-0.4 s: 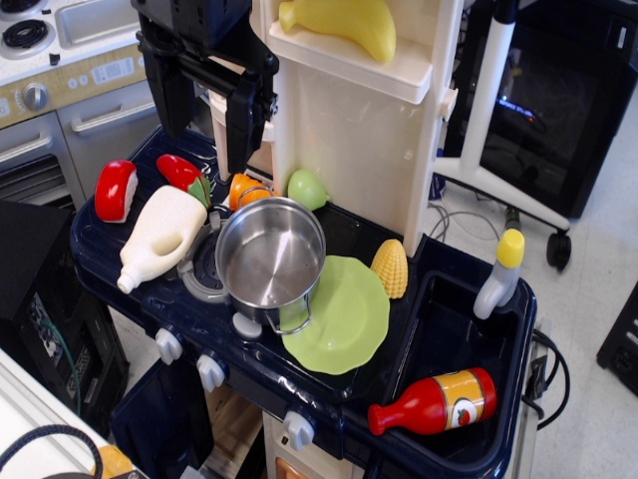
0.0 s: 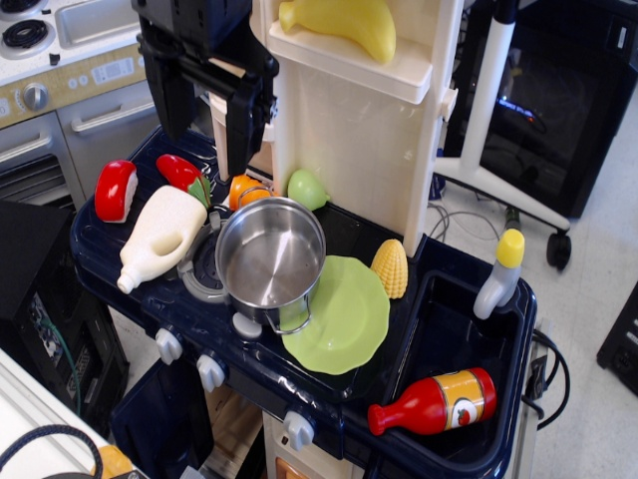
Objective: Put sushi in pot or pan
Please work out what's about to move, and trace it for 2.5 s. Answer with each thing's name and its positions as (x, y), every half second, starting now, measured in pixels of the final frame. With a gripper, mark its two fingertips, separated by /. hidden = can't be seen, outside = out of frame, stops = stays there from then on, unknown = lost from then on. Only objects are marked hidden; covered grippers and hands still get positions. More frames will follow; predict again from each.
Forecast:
black gripper: (176, 138)/(239, 174) (124, 153)/(181, 185) (89, 160)/(141, 183) (82, 174)/(131, 189) (91, 190)/(136, 200) (99, 196)/(136, 202)

